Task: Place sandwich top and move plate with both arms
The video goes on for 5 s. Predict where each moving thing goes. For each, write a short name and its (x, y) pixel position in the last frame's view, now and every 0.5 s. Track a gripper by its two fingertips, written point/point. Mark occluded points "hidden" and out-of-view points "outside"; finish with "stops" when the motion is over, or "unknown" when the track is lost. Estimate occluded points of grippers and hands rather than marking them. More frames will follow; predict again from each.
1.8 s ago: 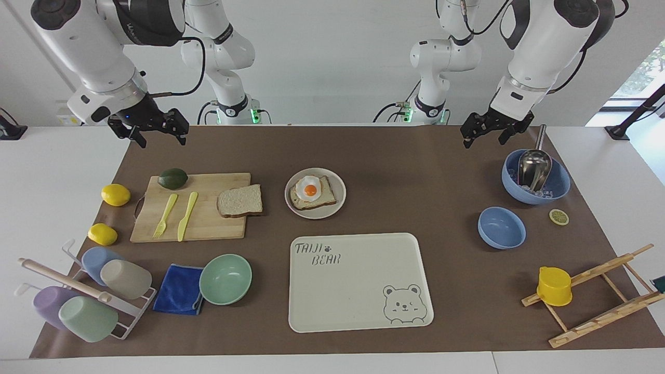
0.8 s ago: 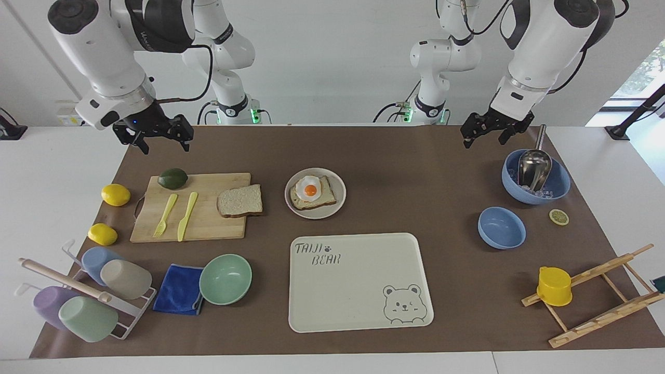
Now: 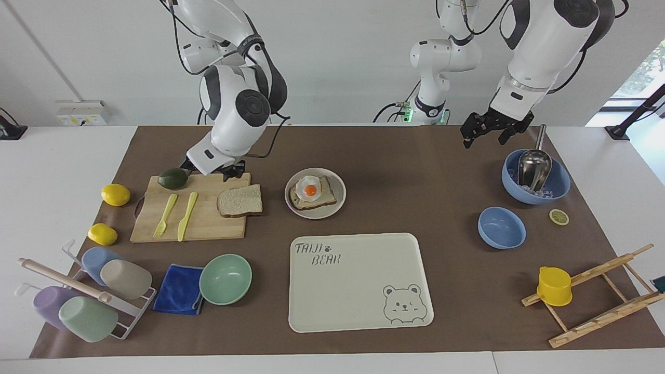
robot's right gripper: (190, 174)/(223, 179) (183, 177)/(215, 184) (186, 177)/(217, 185) (222, 189)/(247, 196) (238, 193)/(264, 200) (254, 195)/(279, 202) (244, 194)/(268, 201) (240, 193)/(264, 201) (239, 192)/(263, 199) (239, 193)/(254, 198) (236, 194)/(240, 195)

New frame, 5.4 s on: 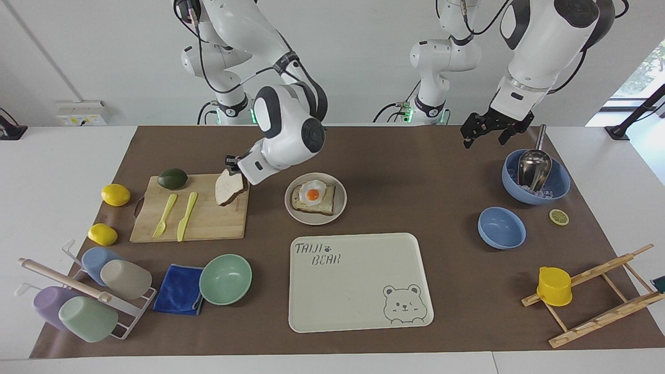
plain bread slice: (229, 187) (277, 143) (300, 165) (311, 182) (307, 182) (309, 186) (311, 191) stops
robot's left gripper: (469, 145)/(501, 142) (469, 145)/(501, 142) (474, 146)/(506, 142) (476, 150)/(506, 145) (463, 155)/(490, 153) (466, 158)/(491, 160) (465, 159)/(489, 163) (463, 160)/(488, 163) (461, 160)/(486, 163) (433, 169)/(459, 173) (380, 187)/(406, 190)
robot's right gripper: (231, 173)/(234, 174) (275, 125)/(278, 125) (298, 152)/(301, 153) (311, 174)/(313, 174) (304, 170)/(307, 171) (310, 174)/(313, 175) (314, 181)/(320, 182) (313, 182)/(337, 186) (309, 182)/(338, 187) (248, 181)/(282, 184) (189, 160)/(225, 161)

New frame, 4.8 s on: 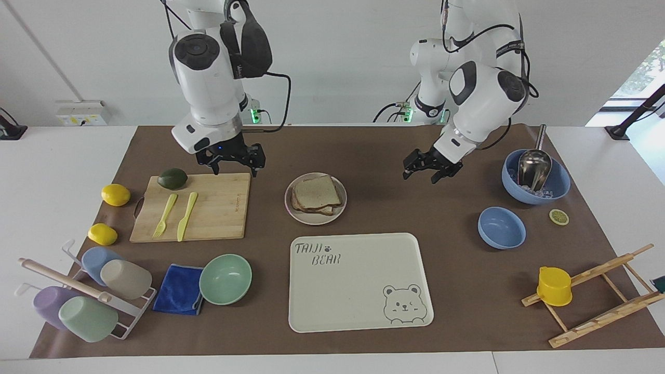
plain bread slice: (316, 192) (316, 192) (316, 192) (316, 192) (322, 190) (319, 193) (321, 195) (323, 196) (338, 202) (360, 223) (364, 251)
round plate with egg toast: (316, 198) (316, 198) (316, 198) (316, 198) (316, 198) (316, 199) (319, 202) (321, 202) (336, 208) (357, 229) (361, 258)
robot's left gripper: (406, 178)/(432, 181) (359, 195)/(384, 198) (342, 203)/(366, 206) (338, 202)/(360, 205) (342, 204)/(354, 205) (344, 204)/(350, 205) (346, 204)/(348, 204) (350, 202)/(351, 202) (364, 205)/(366, 206) (390, 223)/(391, 223) (394, 251)/(395, 251)
robot's right gripper: (218, 172)/(253, 174) (169, 148)/(206, 149) (151, 142)/(189, 139) (138, 141)/(175, 140) (136, 140)/(173, 138) (134, 138)/(172, 137) (136, 139)/(173, 137) (136, 138)/(174, 137) (139, 137)/(177, 135) (135, 132)/(172, 130) (133, 131)/(171, 130)

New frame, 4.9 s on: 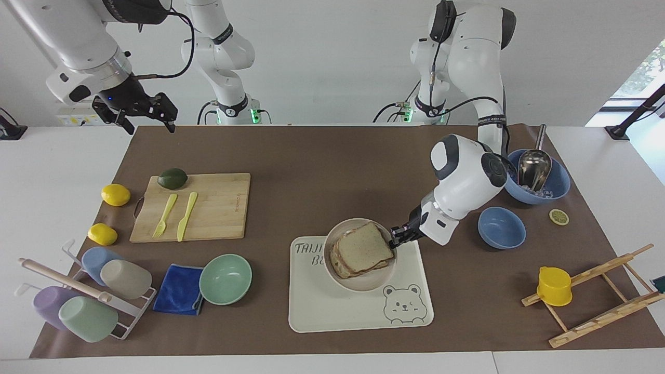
plain bread slice: (364, 247) (366, 268) (361, 271) (356, 272) stops
round plate with egg toast: (361, 255) (362, 274) (359, 278) stops
robot's left gripper: (392, 246)/(394, 246) (394, 263)/(395, 262) (389, 267)/(391, 267) (384, 268)/(391, 266) (381, 266)/(405, 260) (384, 263)/(408, 257) (403, 249)/(429, 244) (442, 214)/(471, 208) (469, 168)/(502, 166) (463, 134)/(494, 134) (474, 130)/(507, 130)

